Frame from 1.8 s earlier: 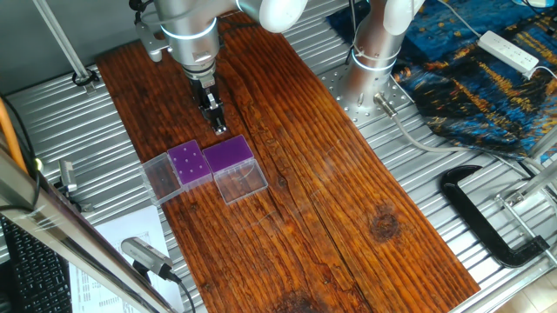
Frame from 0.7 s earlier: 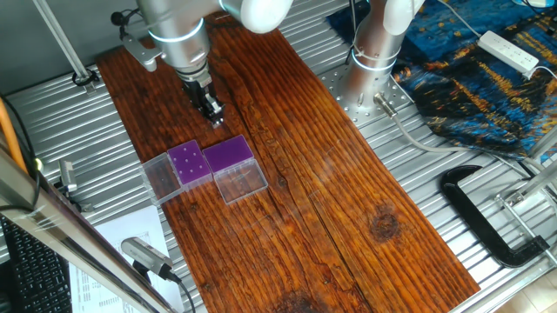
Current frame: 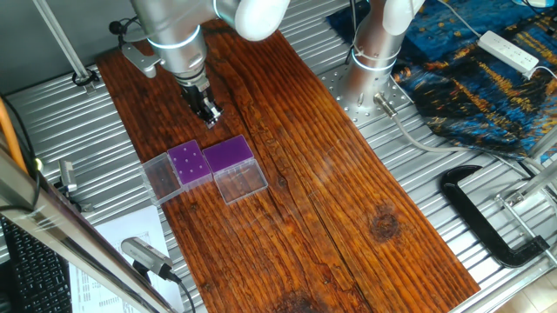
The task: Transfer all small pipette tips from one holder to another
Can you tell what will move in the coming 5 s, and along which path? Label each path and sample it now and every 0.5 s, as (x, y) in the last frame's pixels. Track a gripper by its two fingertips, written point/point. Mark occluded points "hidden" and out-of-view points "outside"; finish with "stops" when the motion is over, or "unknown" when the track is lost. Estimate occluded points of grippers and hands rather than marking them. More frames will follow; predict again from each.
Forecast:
gripper: (209, 124)/(209, 124) (207, 125)/(207, 125) (196, 135)/(196, 135) (195, 141)/(195, 141) (194, 142)/(194, 142) (194, 142)/(194, 142) (191, 147)/(191, 147) (188, 161)/(188, 161) (189, 167)/(189, 167) (197, 165)/(193, 163) (198, 168)/(192, 165)

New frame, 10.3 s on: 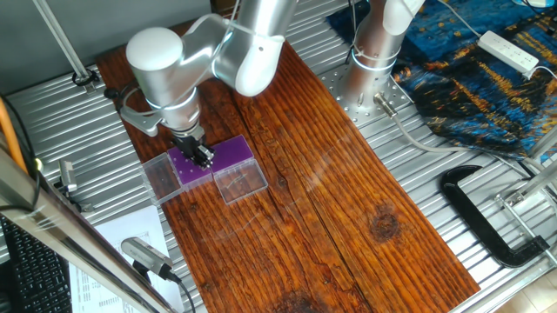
small clear pipette tip: (204, 167) (204, 167) (204, 167) (204, 167) (203, 166) (201, 165) (201, 163) (207, 155) (218, 151) stops
gripper: (202, 167)/(197, 164) (202, 168)/(196, 165) (202, 169)/(196, 165) (202, 169)/(196, 165) (200, 167)/(199, 167) (199, 166)/(198, 165) (199, 161)/(199, 161) (205, 154)/(204, 154) (217, 149)/(216, 149) stops

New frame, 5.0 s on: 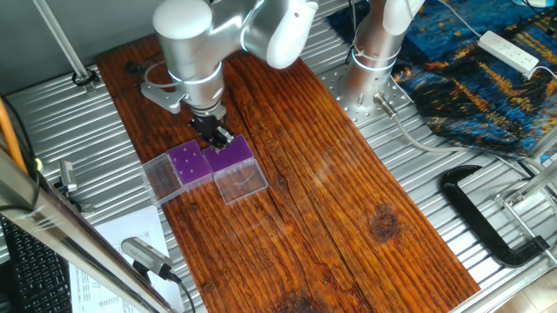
small clear pipette tip: (218, 150) (226, 152) (234, 154) (237, 152) stops
gripper: (217, 149)/(216, 149) (223, 154)/(223, 153) (232, 153)/(232, 152) (237, 150)/(236, 150) (239, 151)/(239, 151) stops

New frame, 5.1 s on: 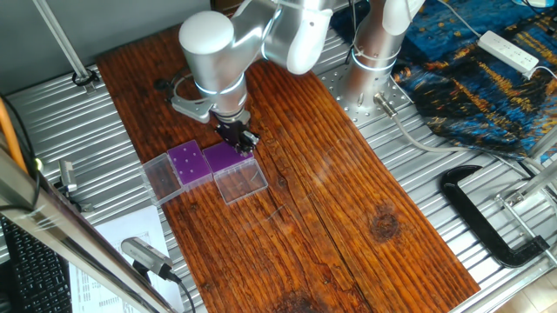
gripper: (242, 152)/(241, 152) (245, 154)/(239, 151) (236, 158)/(230, 155) (223, 162)/(216, 159) (218, 162)/(212, 160) (219, 162)/(212, 160) (218, 162)/(213, 160) (216, 162)/(214, 161) (211, 164)/(211, 164) (196, 169)/(196, 169) (188, 169)/(188, 169)

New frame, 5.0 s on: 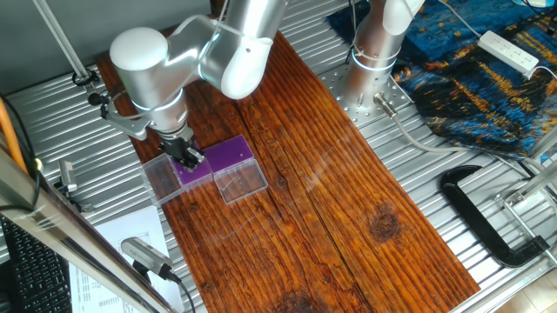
small clear pipette tip: (192, 170) (192, 170) (192, 171) (192, 171) (192, 171) (192, 171) (192, 171) (192, 171) (191, 168) (200, 166) (210, 164)
gripper: (188, 169)/(188, 169) (192, 171)/(189, 170) (192, 172)/(189, 170) (192, 170)/(190, 169) (194, 172)/(188, 169) (194, 173)/(188, 170) (192, 172)/(191, 171) (191, 171)/(190, 170) (190, 167)/(189, 167) (193, 160)/(193, 160) (209, 162)/(208, 161)

